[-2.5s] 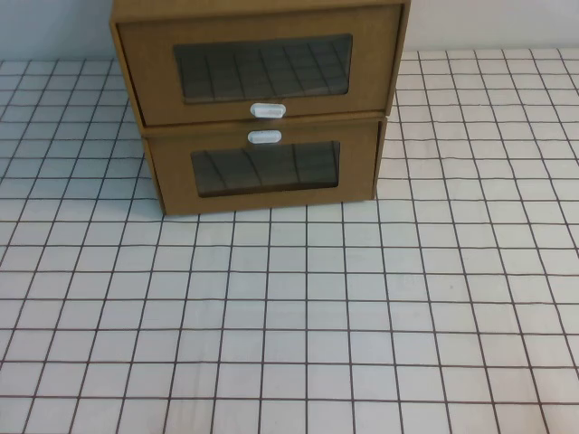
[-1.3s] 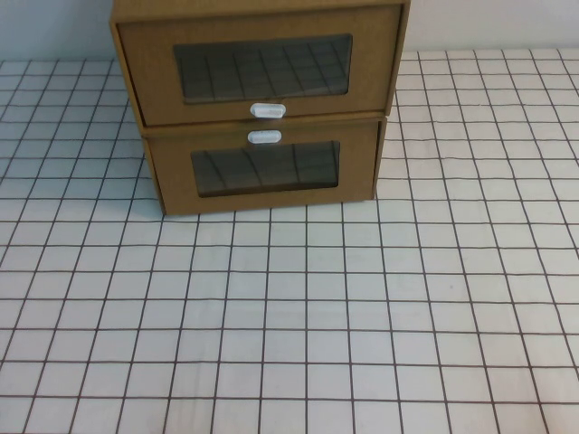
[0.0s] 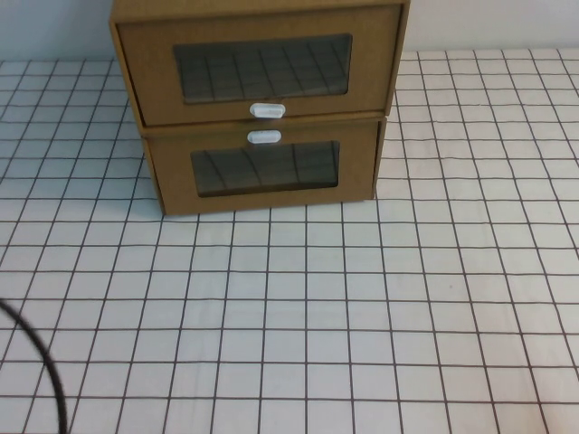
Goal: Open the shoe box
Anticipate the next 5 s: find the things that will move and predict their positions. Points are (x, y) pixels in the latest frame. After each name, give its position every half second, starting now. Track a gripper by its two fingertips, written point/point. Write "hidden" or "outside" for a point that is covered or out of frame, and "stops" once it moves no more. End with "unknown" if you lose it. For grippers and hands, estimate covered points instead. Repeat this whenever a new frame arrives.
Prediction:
brown cardboard shoe box drawer with window and white handle: (262, 47) (262, 47) (262, 47) (262, 47) (262, 47) (262, 47) (263, 50) (263, 54) (264, 59) stops
right gripper: outside outside outside outside outside outside outside outside (286, 120)/(273, 148) (277, 113)/(267, 141) (270, 108)/(264, 132)

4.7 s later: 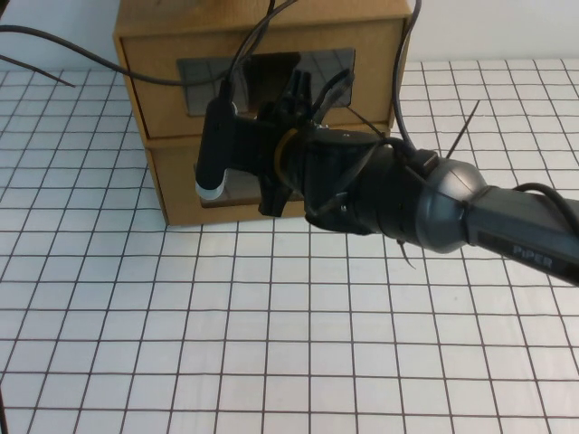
brown cardboard shoe box drawer with window and white handle: (264, 61) (264, 59) (263, 57) (270, 63) (275, 96) (283, 141) (285, 154) stops
left gripper: outside outside outside outside outside outside outside outside outside (5, 173)/(24, 183) (3, 319)/(18, 327)
right gripper: (271, 108)/(263, 136) (270, 108)/(265, 129) (270, 109)/(268, 122) (278, 122)/(276, 135) (289, 175)/(287, 188) (298, 256)/(296, 269) (312, 261)/(303, 292) (366, 269)/(348, 307) outside outside outside

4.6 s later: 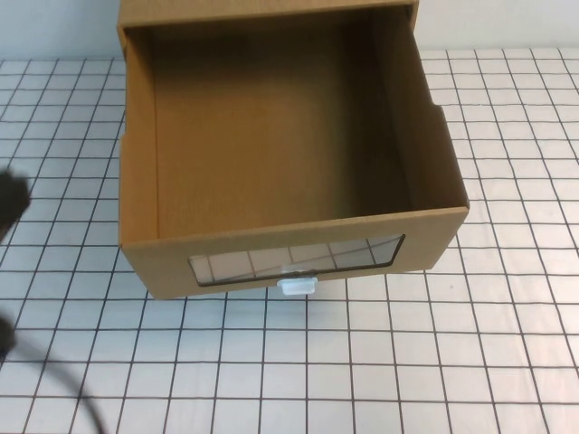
left gripper: (5, 173)/(24, 183) (2, 355)/(17, 363) (5, 354)/(14, 360) (7, 358)/(24, 364) (7, 358)/(24, 364) (7, 358)/(24, 364) (7, 358)/(25, 365) (8, 358)/(26, 365) (8, 360)/(24, 366) (2, 372)/(8, 376) (1, 399)/(10, 402)

